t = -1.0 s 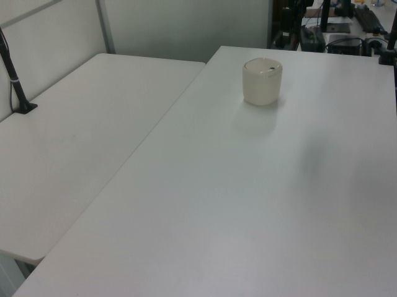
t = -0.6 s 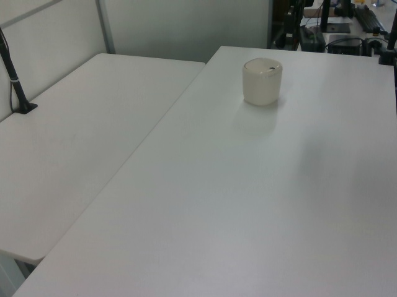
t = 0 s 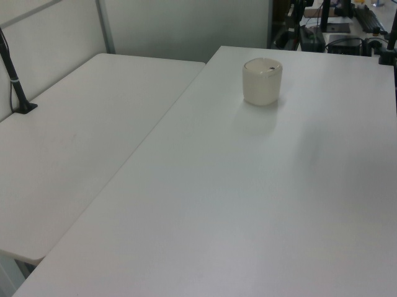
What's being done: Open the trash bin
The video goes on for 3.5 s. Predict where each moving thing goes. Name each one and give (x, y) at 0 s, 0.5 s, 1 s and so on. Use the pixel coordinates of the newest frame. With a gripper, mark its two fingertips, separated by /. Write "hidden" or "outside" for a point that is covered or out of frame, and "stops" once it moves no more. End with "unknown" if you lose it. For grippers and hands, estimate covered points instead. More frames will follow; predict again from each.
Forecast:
gripper: (292, 38)/(292, 39) (287, 44)/(287, 44) (274, 58)/(274, 58) (271, 66)/(271, 66) (271, 67)/(271, 67) (267, 57)/(267, 58) (276, 47)/(275, 48) (285, 48)/(283, 51)

